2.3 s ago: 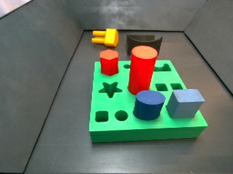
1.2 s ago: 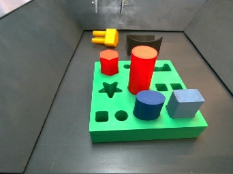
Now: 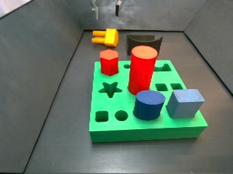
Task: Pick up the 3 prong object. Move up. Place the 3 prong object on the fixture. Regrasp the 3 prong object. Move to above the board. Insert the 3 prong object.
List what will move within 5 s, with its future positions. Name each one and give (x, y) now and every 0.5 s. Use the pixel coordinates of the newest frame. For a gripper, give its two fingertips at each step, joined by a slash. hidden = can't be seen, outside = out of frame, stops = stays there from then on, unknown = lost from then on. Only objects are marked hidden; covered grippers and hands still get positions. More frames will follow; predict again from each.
yellow three-prong object: (107, 38) (107, 38) (107, 38) (107, 38) (107, 38) (107, 38) (107, 38) (106, 38) (105, 36) (106, 27) (106, 16)
gripper: (117, 17)/(99, 20) (114, 26)/(100, 31) (117, 32)/(105, 39) (117, 38)/(107, 45) (116, 39)/(106, 45) (115, 42)/(105, 48) (113, 44)/(108, 47) (111, 45)/(107, 48) (111, 43)/(106, 46) (112, 33)/(107, 36) (112, 23)/(107, 26)

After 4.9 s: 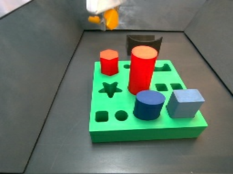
yellow three-prong object: (106, 19) (106, 7) (108, 1) (117, 3) (127, 4) (133, 3) (143, 1) (148, 2) (147, 3) (146, 22) (146, 35)
gripper: (112, 26)/(107, 29) (112, 14)/(107, 17) (112, 1)/(106, 3) (122, 9)/(114, 11) (132, 10)/(122, 12) (136, 11)/(125, 11) (148, 5)/(137, 6) (155, 5)/(143, 6) (154, 8)/(143, 8) (151, 29)/(141, 29) (151, 40)/(141, 40)

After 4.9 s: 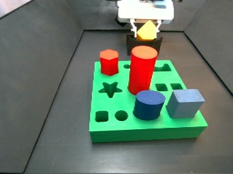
gripper: (151, 39)/(141, 39) (151, 40)/(141, 40) (159, 32)/(137, 32) (164, 13)/(139, 13) (168, 2)/outside (167, 2)/outside (165, 2)/outside outside outside outside outside

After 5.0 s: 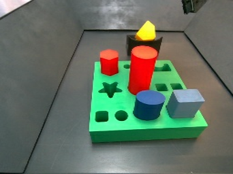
yellow three-prong object: (146, 34) (146, 34) (146, 34) (146, 34) (146, 34) (146, 34) (146, 34) (146, 34) (145, 34) (145, 34) (141, 27)
gripper: outside outside outside outside outside outside (157, 6)/(133, 5) (154, 22)/(132, 22) (153, 36)/(132, 35) (153, 39)/(132, 39) (144, 32)/(135, 32)

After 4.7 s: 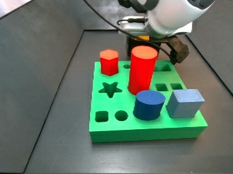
yellow three-prong object: (145, 34) (139, 22) (134, 10) (133, 2) hidden hidden hidden hidden hidden hidden (128, 14)
gripper: (147, 39)/(138, 39) (143, 27)/(133, 26) (139, 12)/(129, 11) outside outside outside outside outside outside outside (138, 6)/(119, 5)

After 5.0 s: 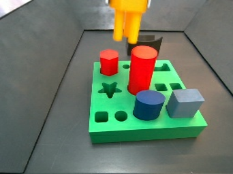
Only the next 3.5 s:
yellow three-prong object: (128, 14) (133, 17) (137, 27) (138, 39) (138, 45) (138, 46) (133, 49) (129, 57)
gripper: (138, 6)/(119, 5) (142, 12)/(123, 10) (144, 28)/(128, 25) (143, 43)/(130, 38) (141, 50)/(131, 44) (140, 52)/(130, 46) (136, 54)/(125, 49) (132, 61)/(121, 56)

